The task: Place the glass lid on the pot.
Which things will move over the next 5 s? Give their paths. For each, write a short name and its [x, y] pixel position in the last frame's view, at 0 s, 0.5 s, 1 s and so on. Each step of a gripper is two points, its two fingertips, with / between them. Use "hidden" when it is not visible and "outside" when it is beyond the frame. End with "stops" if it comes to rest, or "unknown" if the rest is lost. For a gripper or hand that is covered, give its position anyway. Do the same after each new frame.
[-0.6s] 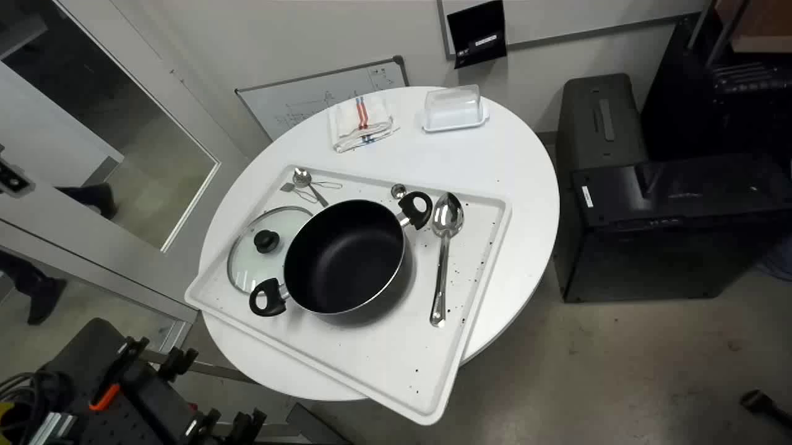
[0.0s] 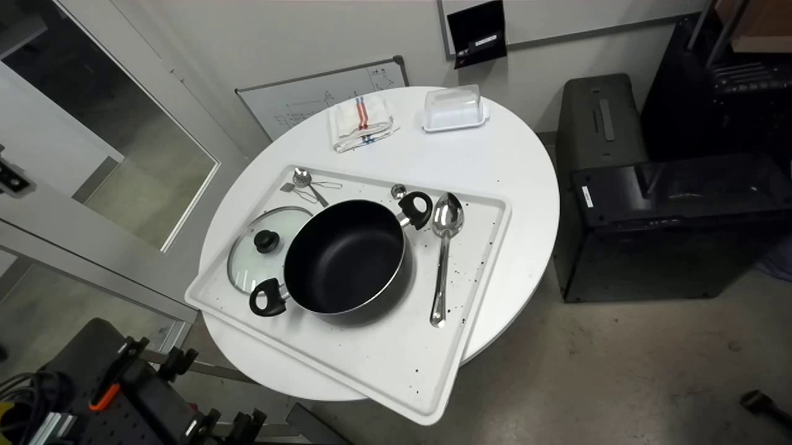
glass lid with black knob: [273, 252] [273, 252] [273, 252] [273, 252] [273, 252] [273, 252] [273, 252] [273, 252] [273, 252] [271, 251] [258, 238]
gripper: [31, 191]/[14, 188] [100, 189]/[73, 186] [182, 195]/[147, 193] [234, 206]/[199, 208] [265, 216]/[232, 219] [273, 222]/[242, 228] [276, 232]/[246, 237] [278, 239]/[248, 244] [274, 243]/[258, 246] [273, 243]/[257, 246] [260, 230]/[244, 233]

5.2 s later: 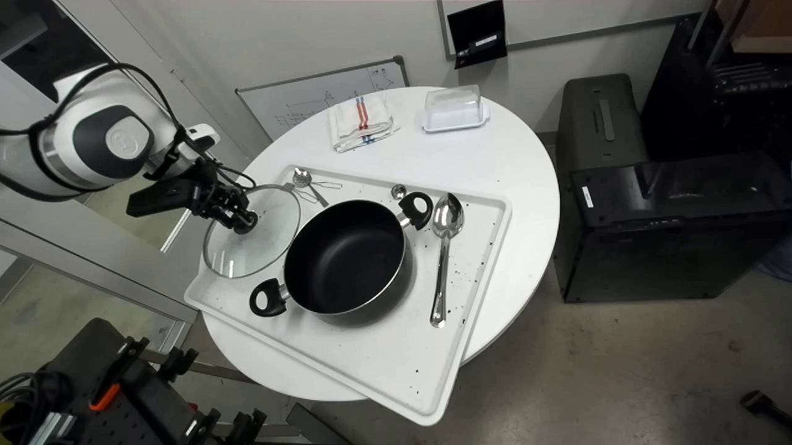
glass lid with black knob: [251, 231] [268, 233] [285, 235] [302, 238] [318, 242] [333, 247] [342, 250] stops
gripper: [251, 223]/[235, 227] [243, 208]/[226, 211] [267, 218]/[250, 217] [298, 233]/[281, 227] [320, 246]/[305, 236] [332, 249]/[318, 237] [338, 249]/[324, 236] [338, 250]/[324, 237] [335, 252]/[321, 240] [336, 254]/[321, 240] [334, 242]/[308, 219]

